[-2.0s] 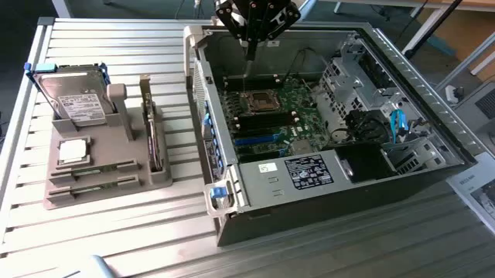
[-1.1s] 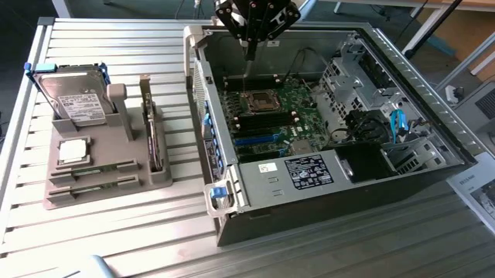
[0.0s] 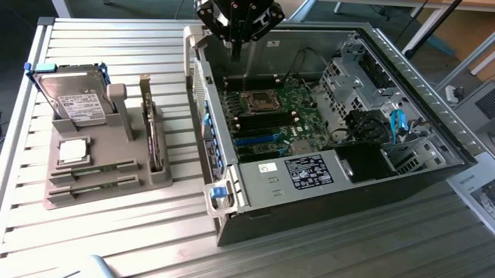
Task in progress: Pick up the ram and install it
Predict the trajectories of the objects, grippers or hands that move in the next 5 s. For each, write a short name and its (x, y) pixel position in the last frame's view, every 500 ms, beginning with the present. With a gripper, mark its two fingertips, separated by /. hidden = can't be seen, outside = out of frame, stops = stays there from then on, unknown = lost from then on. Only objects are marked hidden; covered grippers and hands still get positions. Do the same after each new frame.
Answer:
black robot gripper: (233, 62)/(237, 62) (217, 62)/(221, 62) (203, 63)/(207, 63) (189, 63)/(194, 63) (177, 64)/(182, 64) (166, 64)/(170, 64) (153, 65)/(157, 65) (136, 66)/(140, 66) (119, 66)/(125, 66) (106, 67)/(111, 67) (93, 67)/(98, 67)

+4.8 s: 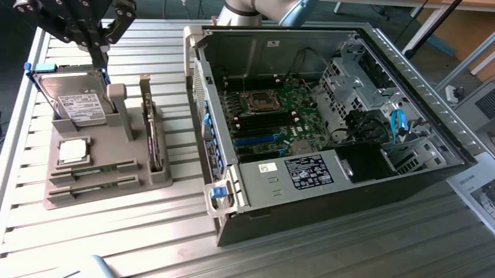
black robot gripper: (98, 67)/(104, 67) (85, 68)/(91, 68) (77, 68)/(83, 68) (77, 68)/(82, 68) (75, 74)/(81, 74) (73, 80)/(79, 80) (72, 86)/(78, 85) (70, 94)/(76, 94) (70, 98)/(75, 97) (69, 101)/(75, 101) (69, 103)/(74, 103)

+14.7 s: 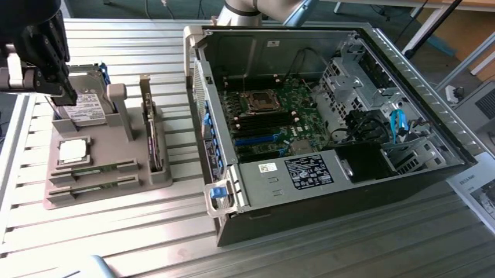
black robot gripper: (67, 106)/(69, 102) (67, 107)/(69, 103) (67, 107)/(69, 103) (67, 108)/(69, 104) (67, 109)/(70, 104) (67, 109)/(70, 104) (67, 109)/(70, 104) (67, 110)/(70, 103) (67, 112)/(70, 101) (67, 114)/(70, 99) (68, 117)/(71, 101)

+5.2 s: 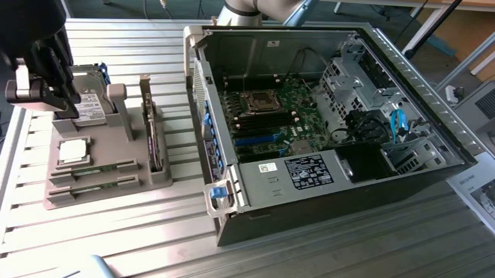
black robot gripper: (69, 118)/(72, 103) (70, 120)/(74, 105) (72, 123)/(75, 108) (73, 126)/(77, 110) (75, 129)/(78, 114) (77, 133)/(80, 118) (79, 136)/(82, 122) (81, 139)/(83, 125) (83, 143)/(85, 129) (84, 147)/(86, 133) (86, 150)/(88, 137)

